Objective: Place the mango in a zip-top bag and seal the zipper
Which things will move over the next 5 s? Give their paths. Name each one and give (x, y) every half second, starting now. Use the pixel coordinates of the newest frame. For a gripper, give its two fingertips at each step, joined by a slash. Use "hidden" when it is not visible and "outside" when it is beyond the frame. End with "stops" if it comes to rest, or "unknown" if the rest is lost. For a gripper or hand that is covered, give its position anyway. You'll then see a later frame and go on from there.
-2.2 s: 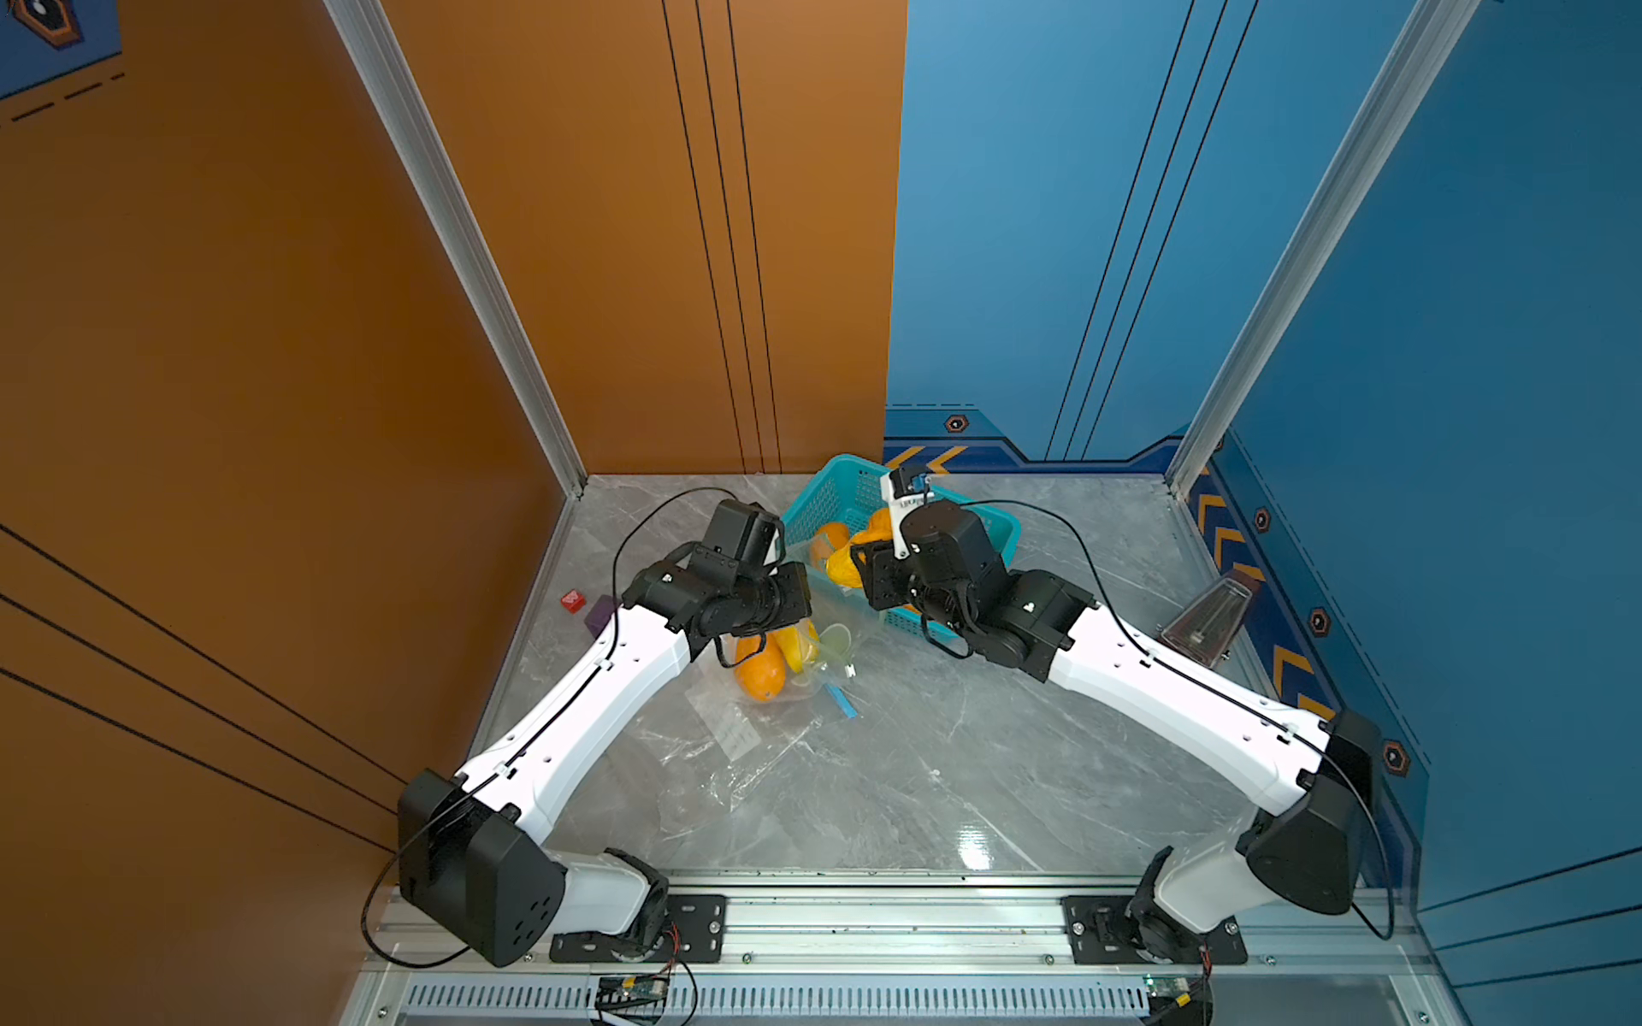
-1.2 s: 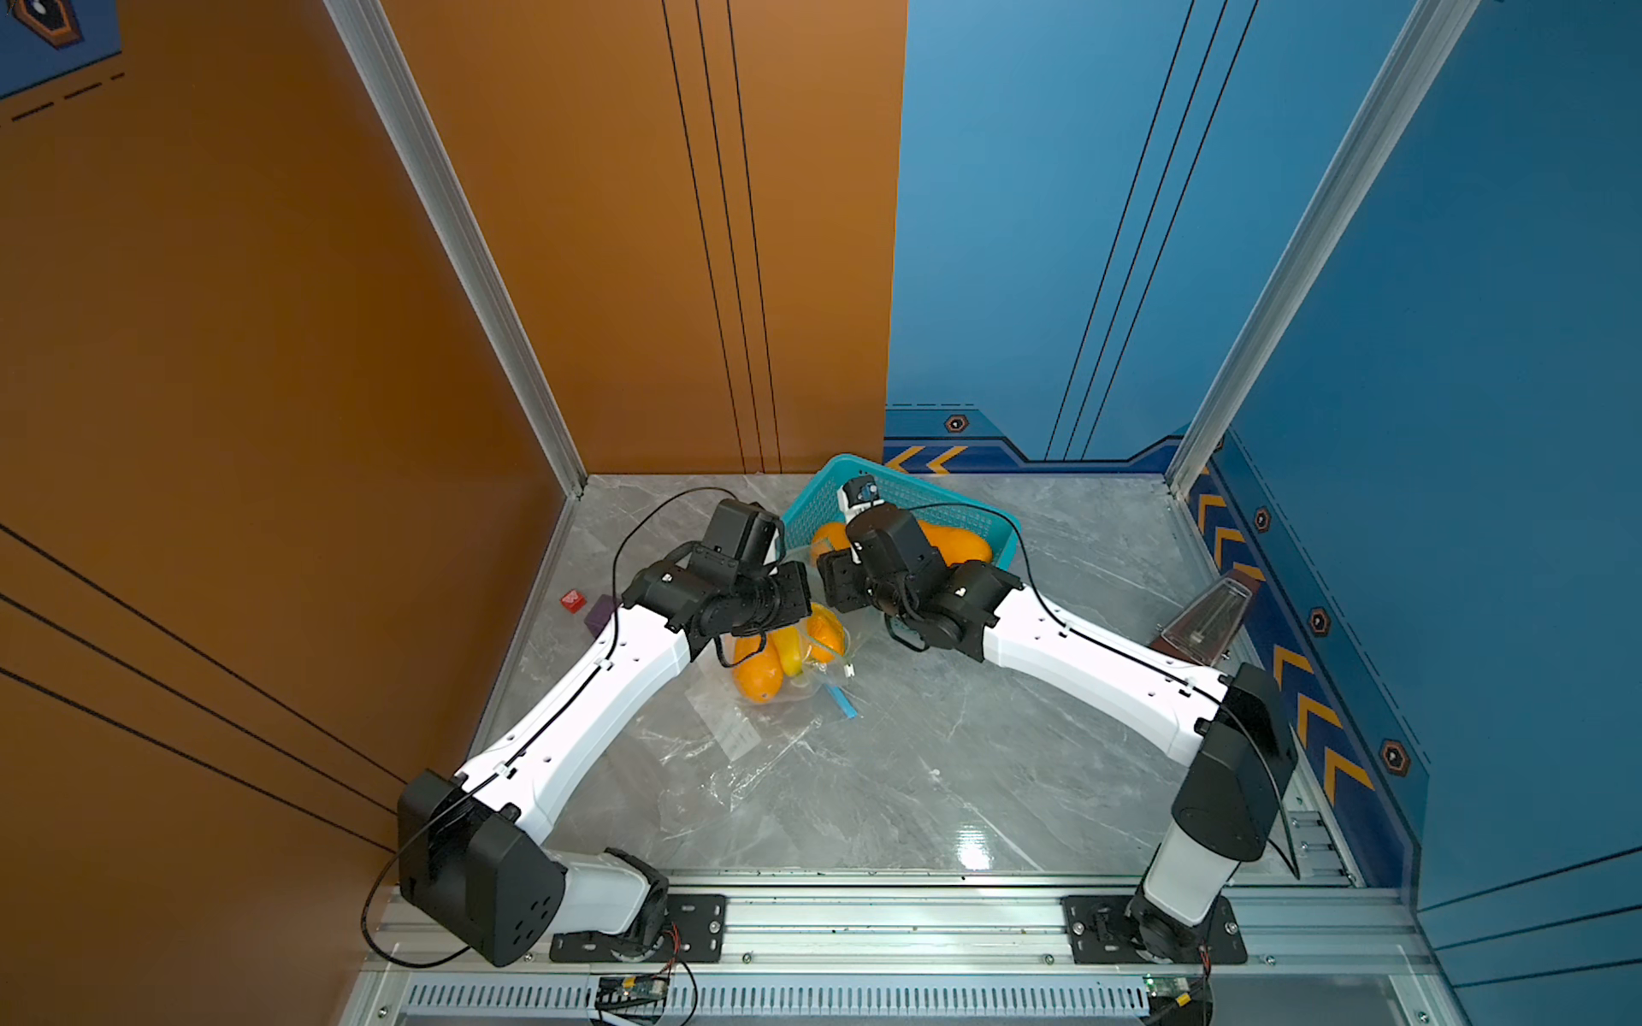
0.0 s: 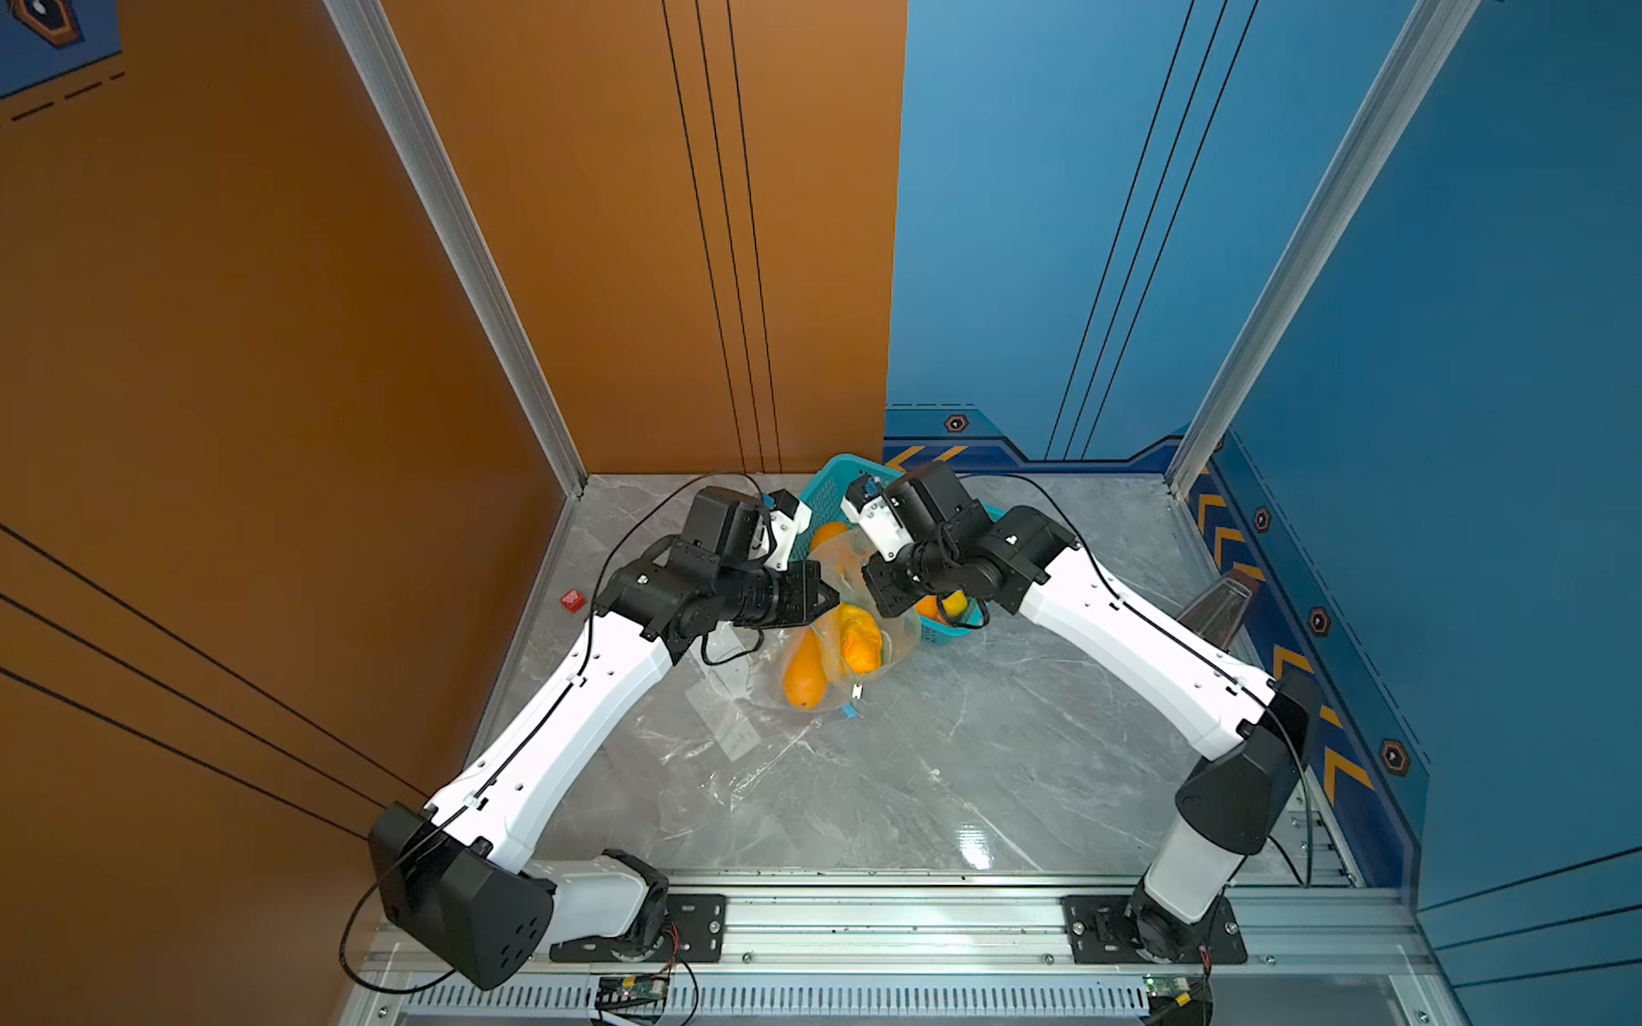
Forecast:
zip-top bag with green print: (836, 634) (940, 678) (1030, 710) (1057, 700) (1079, 700) (1089, 669) (1094, 648) (1098, 646) (1084, 643) (1043, 644) (1004, 659)
orange mango: (806, 669) (898, 702) (977, 726) (1016, 736) (1071, 769) (1082, 748) (1078, 723) (1080, 723) (1062, 722) (1011, 720) (972, 721)
yellow mango: (849, 646) (936, 683) (1010, 708) (1044, 708) (1092, 735) (1104, 712) (1108, 690) (1108, 690) (1091, 692) (1041, 696) (1000, 699)
yellow-orange mango: (862, 641) (955, 680) (1036, 706) (1073, 702) (1113, 721) (1123, 687) (1129, 667) (1129, 667) (1092, 674) (1014, 683) (977, 681)
robot's left gripper: (838, 599)/(839, 599) (877, 597)/(898, 601) (908, 601)/(948, 620) (905, 640)/(955, 680) (906, 634)/(958, 675) (902, 661)/(933, 690) (973, 676)/(1002, 709) (1015, 665)/(1033, 685) (1015, 657)/(1015, 657) (954, 608)/(954, 608) (937, 627)/(937, 627)
robot's right gripper: (867, 580)/(868, 580) (961, 624)/(963, 624) (1074, 630)/(1075, 631) (1126, 605)/(1128, 606) (1137, 642)/(1138, 643) (1110, 580)/(1112, 581) (1127, 572)/(1128, 574) (1128, 573)/(1129, 574) (1127, 577)/(1128, 578) (1100, 544)/(1128, 562) (1006, 551)/(1039, 533)

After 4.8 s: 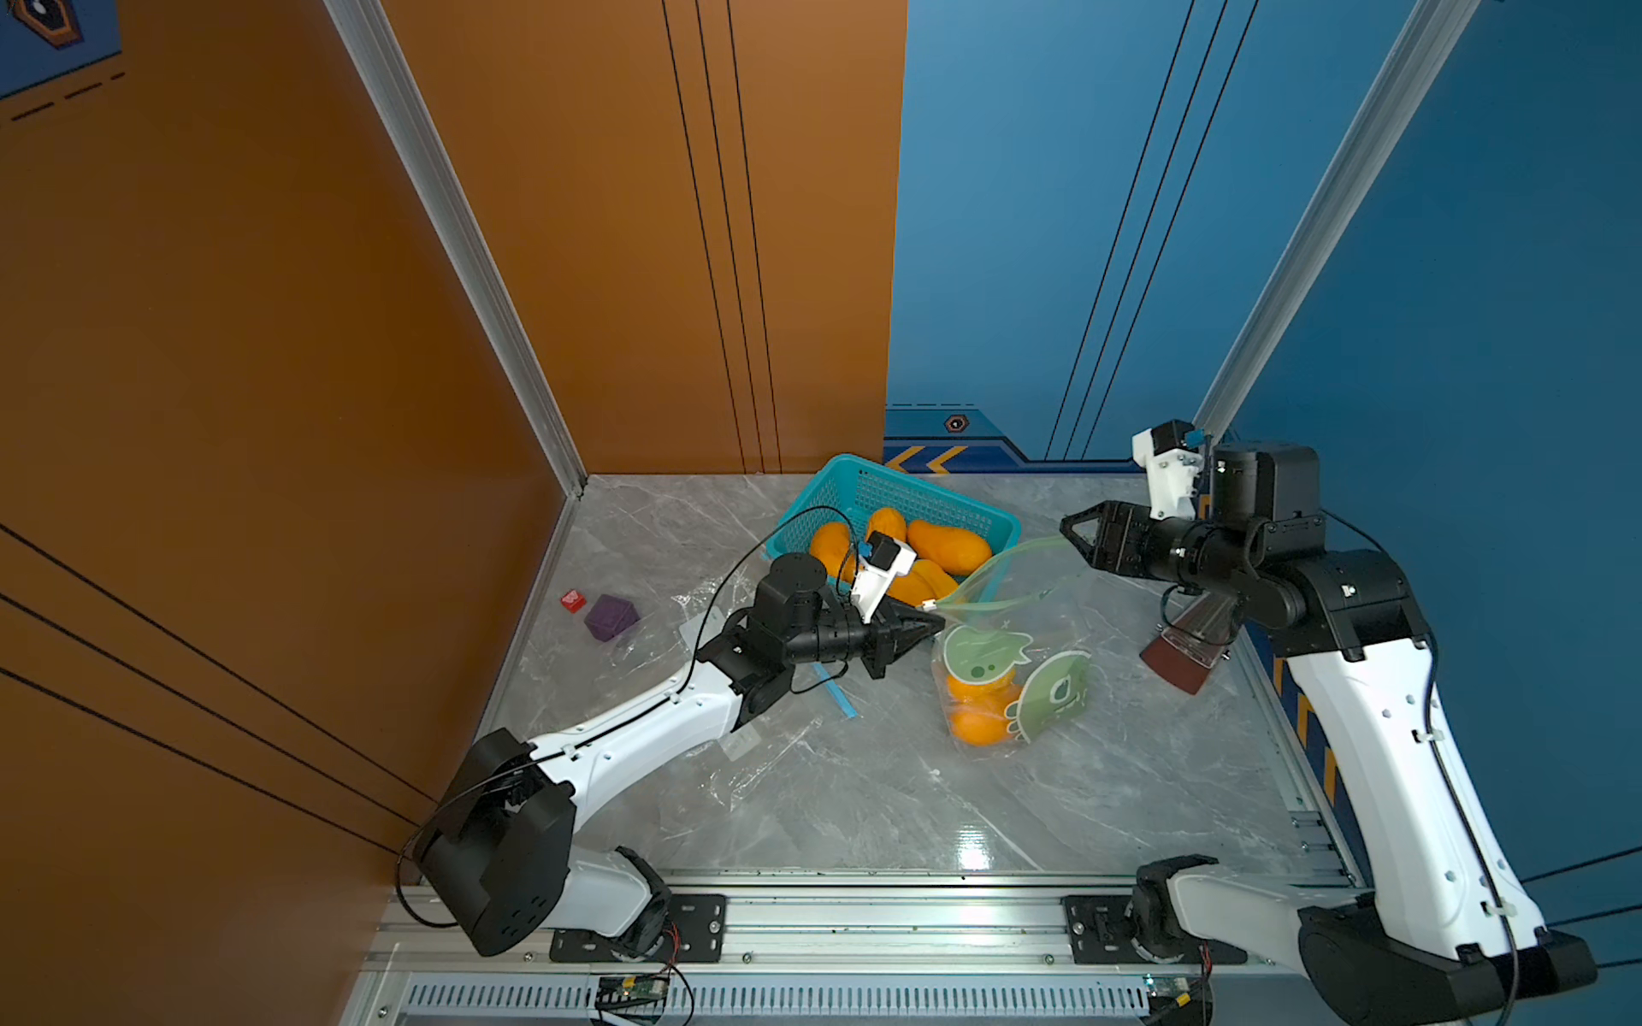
zip-top bag with green print: (1013, 649) (990, 675) (974, 680) (970, 679) (964, 676) (957, 673) (950, 671) (943, 663) (938, 649) stops
orange mango: (977, 718) (965, 726) (943, 726) (939, 725) (932, 719) (921, 709) (910, 699) (900, 686) (883, 661) (883, 667) (870, 680)
yellow mango: (1006, 698) (990, 700) (981, 698) (976, 698) (974, 698) (972, 700) (971, 702) (964, 701) (946, 689) (942, 664) (926, 677)
yellow-orange mango: (980, 680) (972, 682) (957, 685) (956, 681) (953, 680) (948, 681) (943, 682) (936, 674) (933, 661) (957, 680) (913, 680)
robot's left gripper: (943, 624)/(943, 624) (934, 628)/(934, 628) (924, 622)/(924, 623) (922, 622)/(922, 622) (920, 611)/(920, 611) (916, 604)/(916, 604) (914, 601)/(914, 601) (902, 590)/(902, 590) (880, 575)/(880, 575) stops
robot's right gripper: (1059, 526)/(1094, 531) (939, 596)/(956, 561) (913, 612)/(918, 578) (901, 610)/(902, 578) (910, 610)/(910, 587) (906, 608)/(907, 586) (902, 594)/(903, 588) (907, 584)/(908, 577) (945, 585)/(947, 578) (1010, 591)/(1013, 585) (1023, 609)/(1029, 600)

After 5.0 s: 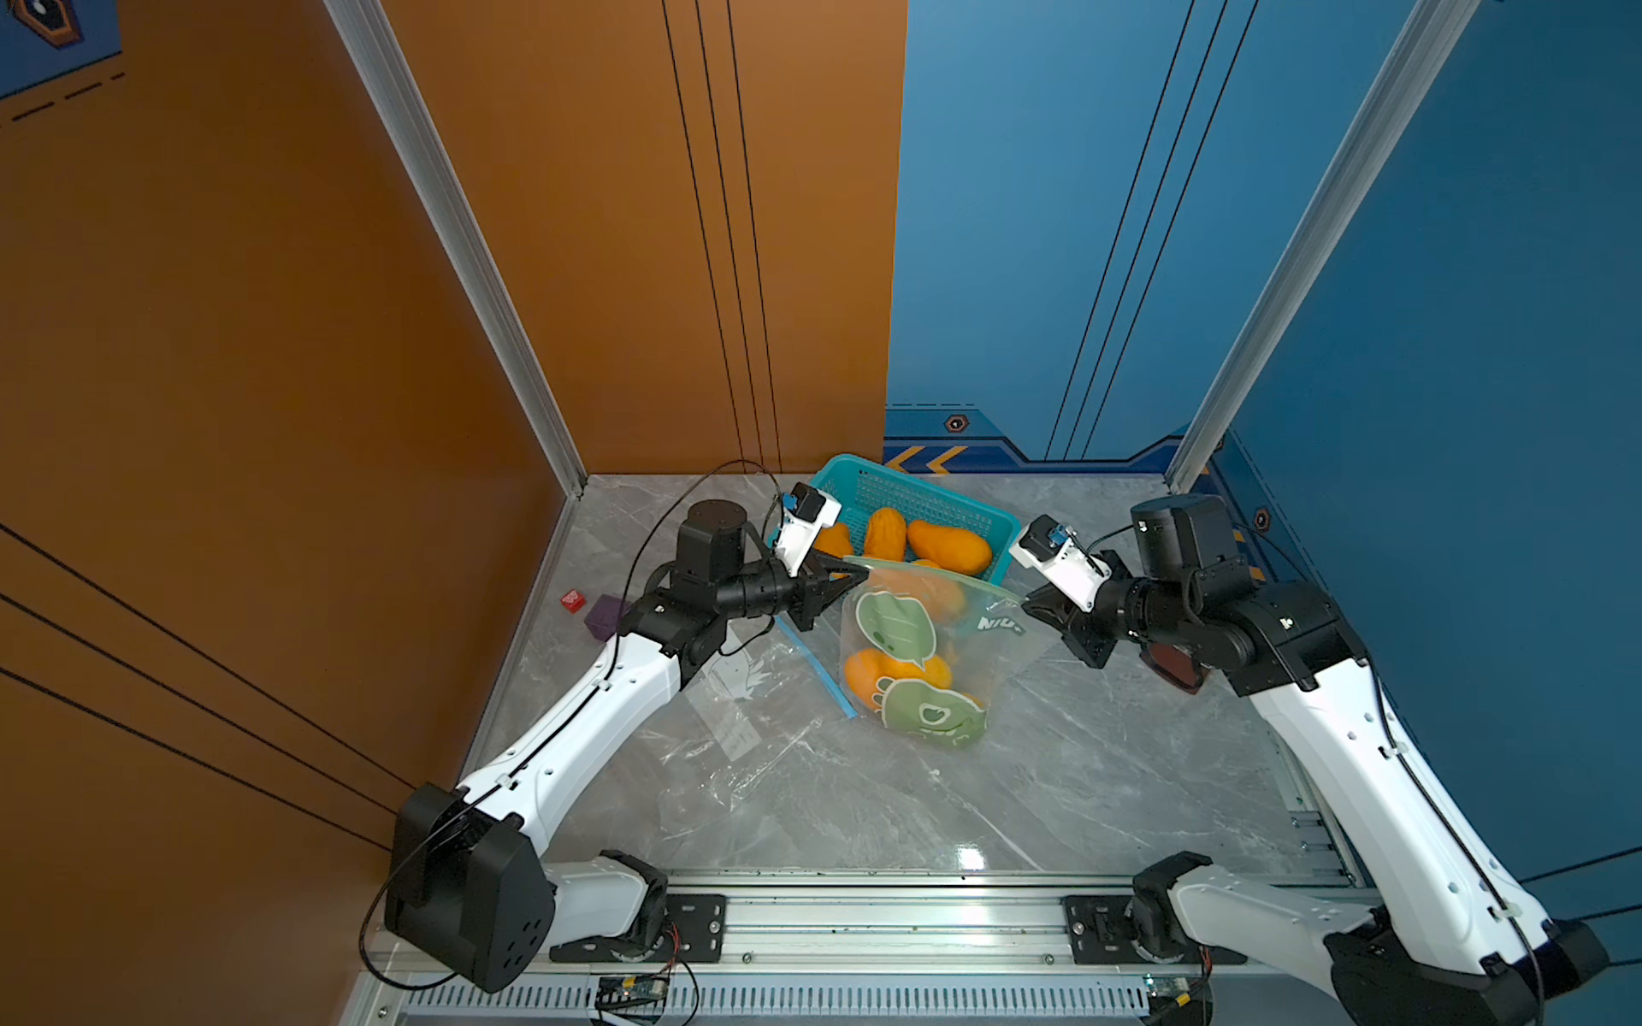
zip-top bag with green print: (934, 652) (929, 654) (931, 652) (931, 652) (931, 641) (929, 636) (919, 634) (921, 636) (934, 638) (1026, 583) (1144, 567)
orange mango: (870, 680) (880, 680) (880, 680) (880, 680) (880, 667) (877, 664) (862, 662) (871, 665) (889, 667) (962, 619) (1088, 612)
yellow mango: (926, 677) (936, 680) (936, 680) (936, 680) (936, 664) (934, 662) (921, 659) (927, 663) (943, 668) (1014, 618) (1152, 608)
yellow-orange mango: (913, 680) (919, 677) (919, 677) (919, 677) (949, 680) (949, 677) (906, 664) (916, 671) (954, 691) (1031, 628) (1161, 613)
robot's left gripper: (868, 574)/(868, 574) (880, 581)/(880, 581) (875, 578)/(876, 578) (870, 574)/(870, 574) (862, 567)/(862, 567) (858, 565)/(859, 565) (857, 564)/(857, 564) (862, 568)/(862, 568) (863, 567)/(868, 571) (814, 521)/(860, 548) (792, 517)/(845, 531)
robot's right gripper: (1024, 609)/(1029, 601) (1004, 620)/(1028, 585) (1023, 606)/(1034, 591) (1028, 602)/(1032, 597) (1038, 597)/(1041, 593) (1043, 598)/(1047, 594) (1030, 612)/(1053, 585) (978, 611)/(998, 582) (958, 607)/(959, 606) (1119, 545)/(1121, 544) (1181, 500)/(1184, 500)

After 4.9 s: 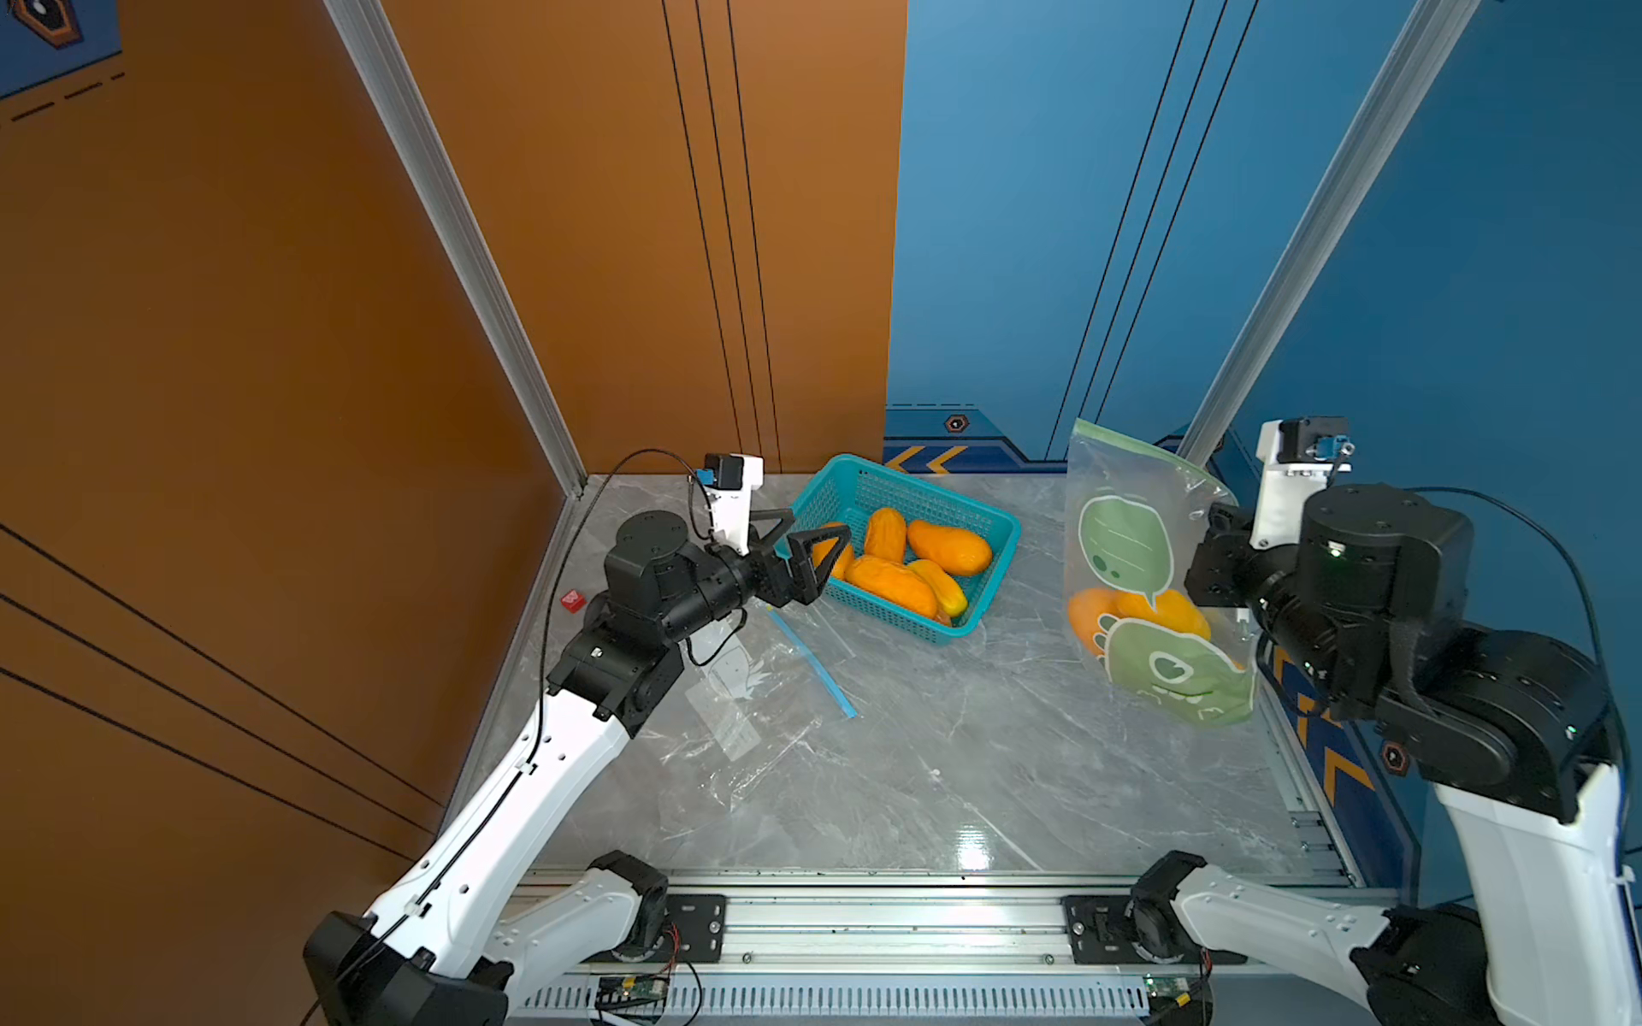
zip-top bag with green print: (1157, 575) (1060, 521) (1067, 534) (1093, 523) (1067, 539) (1079, 569) (1105, 587) (1130, 598) stops
orange mango: (1098, 621) (1021, 551) (1031, 557) (1060, 562) (1043, 586) (1043, 608) (1048, 616) stops
yellow mango: (1167, 616) (1054, 559) (1065, 567) (1090, 567) (1066, 577) (1074, 590) (1081, 597) stops
yellow-orange mango: (1178, 623) (1049, 546) (1070, 551) (1088, 549) (1064, 561) (1076, 577) (1087, 581) stops
robot's left gripper: (795, 515)/(848, 532) (793, 534)/(845, 541) (796, 541)/(847, 546) (781, 549)/(834, 543) (770, 555)/(822, 543) (768, 564)/(818, 550) (760, 572)/(809, 557) (723, 594)/(771, 568) (679, 658)/(721, 615) (684, 684)/(719, 644) (678, 702)/(715, 661)
robot's right gripper: (1204, 508)/(1207, 508) (1128, 500)/(1130, 500) (1110, 507)/(1111, 508) (1141, 497)/(1143, 497) (1116, 501)/(1118, 502) (1130, 534)/(1131, 535) (1172, 548)/(1216, 573) (1179, 544)/(1230, 565) (927, 588)/(970, 580) (809, 653)/(846, 640) (816, 647)/(853, 635)

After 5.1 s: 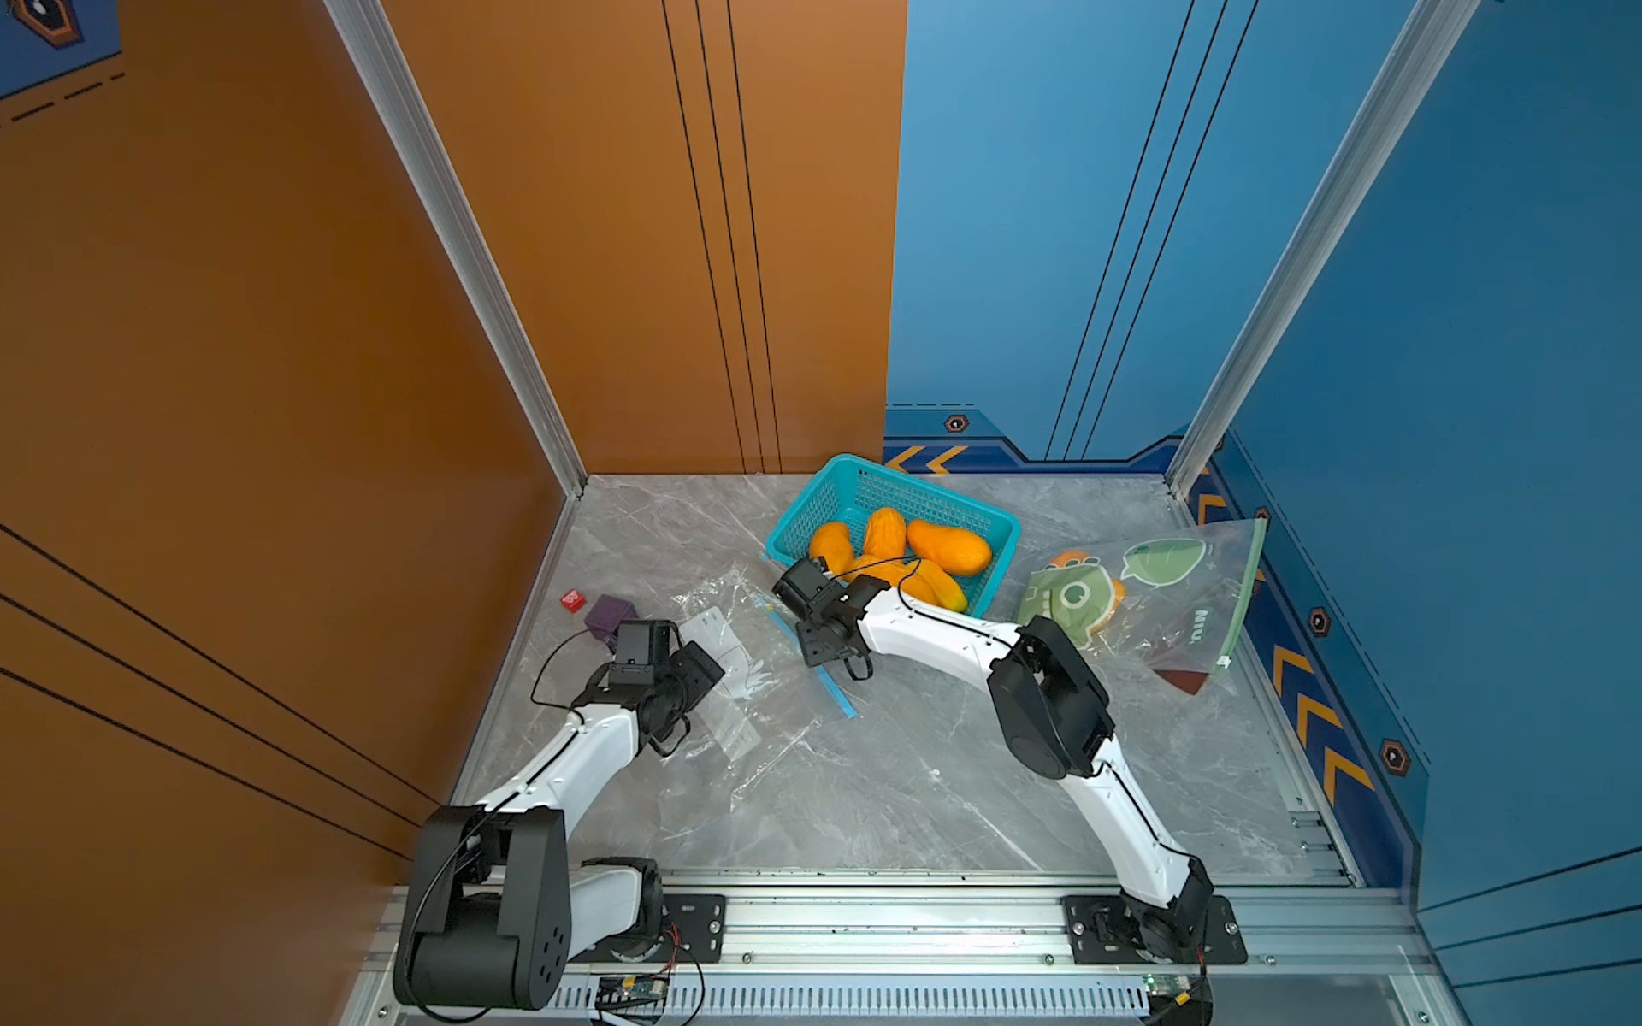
clear bag with blue zipper: (752, 693) (742, 703) (739, 705) (726, 708) stops
clear bag with pale zipper: (729, 628) (721, 631) (718, 631) (708, 631) (700, 631) (700, 631) (700, 631) (701, 631) (708, 629) (732, 616) (760, 610)
robot's left gripper: (677, 706)/(714, 665) (662, 715)/(700, 672) (661, 711)/(701, 668) (664, 707)/(704, 666) (689, 662)/(731, 639) (735, 662)/(794, 666) (751, 671)/(808, 695) (769, 650)/(808, 672) (783, 649)/(783, 649) (779, 591)/(779, 591) (792, 567)/(792, 567)
robot's right gripper: (815, 645)/(853, 634) (806, 646)/(842, 638) (810, 658)/(832, 655) (785, 663)/(786, 663) (790, 627)/(791, 627) (826, 589)/(828, 589) (923, 535)/(957, 538) (941, 535)/(980, 539) (952, 530)/(992, 535) (961, 536)/(1000, 542) (963, 537)/(1013, 550)

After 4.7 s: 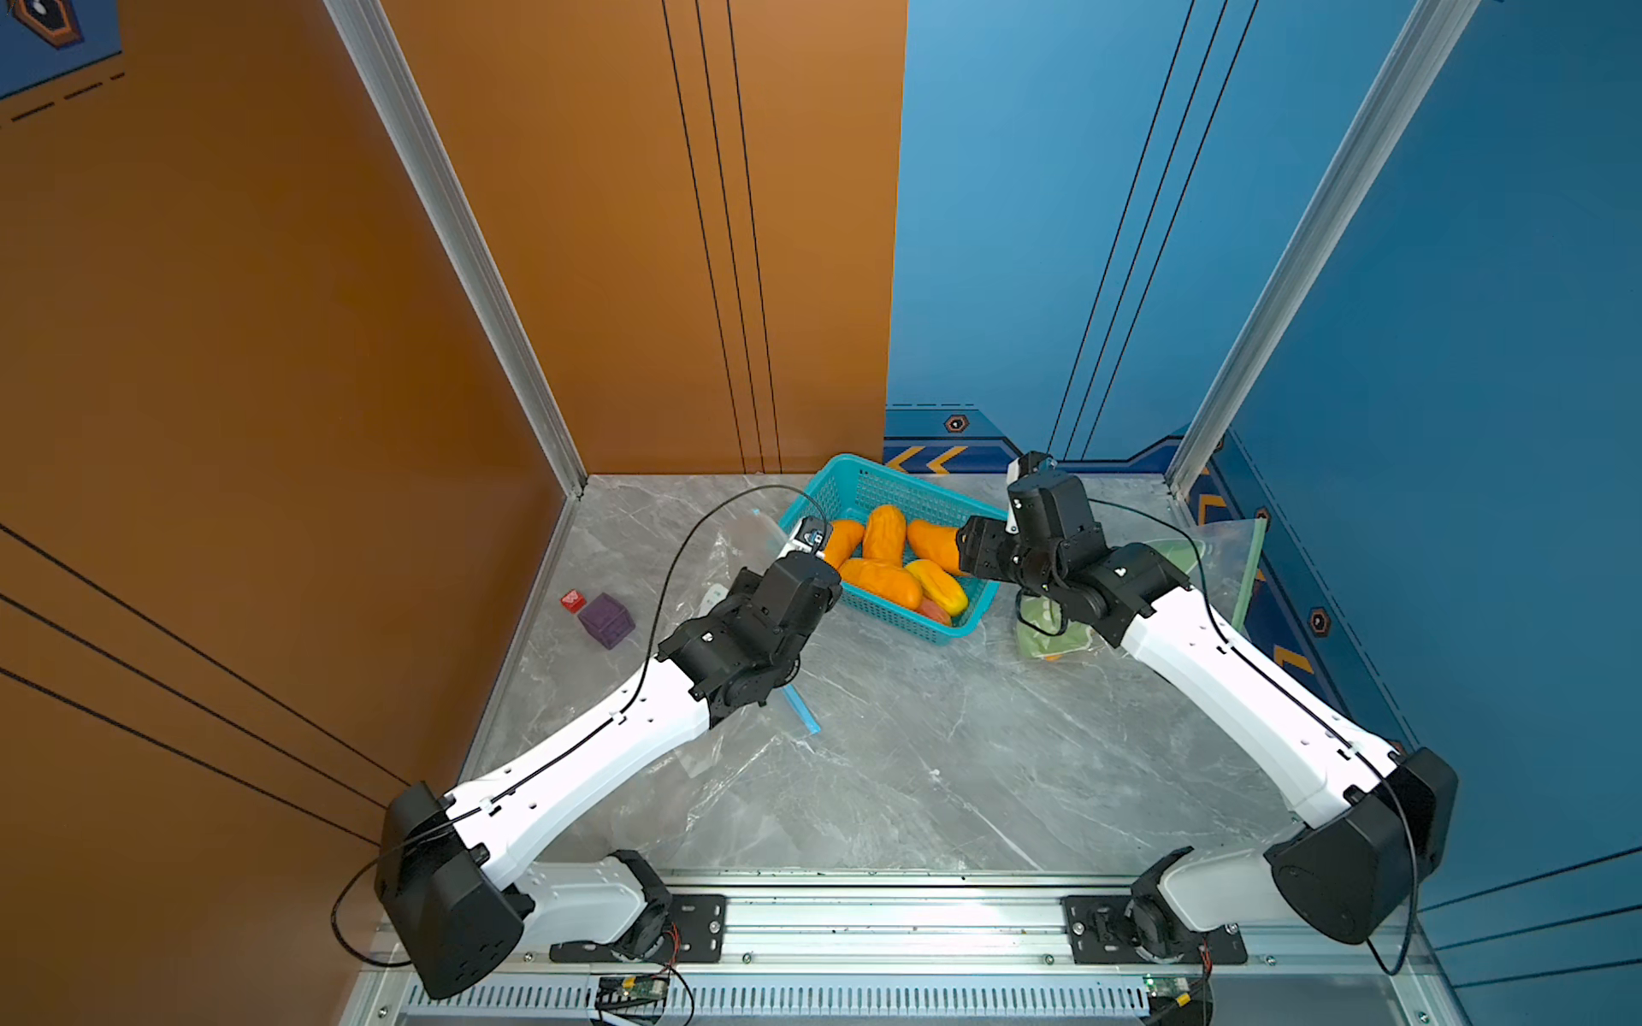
clear bag with pale zipper: (749, 610) (768, 610) (787, 610) (806, 610) (806, 615) (806, 616) (806, 616) (811, 611) (836, 600) (877, 585) (880, 569)
robot's left gripper: (775, 577)/(775, 577) (813, 580)/(813, 580) (848, 614)/(848, 614) (847, 638)/(847, 638) (844, 646)/(844, 646) (844, 649)/(845, 649) (845, 648)/(845, 648) (850, 651)/(850, 651) (812, 593)/(844, 599) (839, 556)/(879, 542) (872, 579)/(913, 564)
robot's right gripper: (959, 536)/(1004, 544) (940, 547)/(987, 562) (911, 559)/(945, 581) (876, 576)/(909, 596) (868, 583)/(901, 601) (871, 584)/(904, 602) (859, 603)/(892, 618) (842, 614)/(849, 618) (869, 582)/(870, 582) (905, 582)/(906, 582) (893, 566)/(895, 566)

